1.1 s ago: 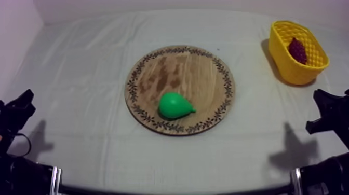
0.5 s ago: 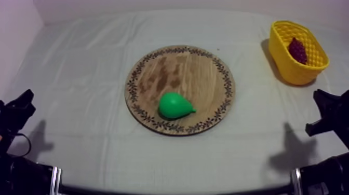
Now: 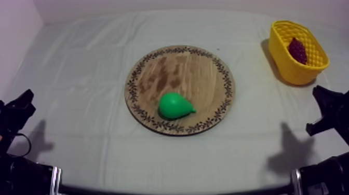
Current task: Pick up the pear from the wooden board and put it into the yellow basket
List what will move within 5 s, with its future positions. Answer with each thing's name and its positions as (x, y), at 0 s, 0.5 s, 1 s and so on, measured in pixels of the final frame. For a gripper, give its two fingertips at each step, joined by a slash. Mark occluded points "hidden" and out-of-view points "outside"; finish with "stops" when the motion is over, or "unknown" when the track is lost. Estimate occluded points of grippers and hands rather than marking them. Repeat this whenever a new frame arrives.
robot's right gripper: (317, 92)/(317, 92) (323, 55)/(324, 55) outside (234, 20)/(234, 20) (196, 55)/(196, 55) (188, 84)/(188, 83) (176, 101)/(180, 67) (177, 105)/(181, 65) (176, 111)/(181, 76) (180, 116)/(184, 86) (177, 111)/(180, 90)

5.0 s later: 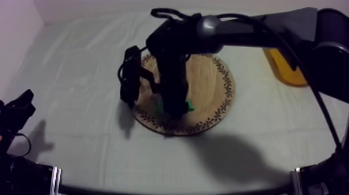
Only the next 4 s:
green toy pear: (173, 105) (219, 77) (265, 48) (311, 20) (304, 55) (298, 62) stops
robot's right gripper: (177, 111)/(180, 90) (192, 38)/(200, 18) outside (301, 19)/(318, 17) (294, 56)/(311, 54) (292, 46)/(314, 44) (316, 25)/(337, 27) (321, 56)/(338, 52) (319, 91)/(323, 89)

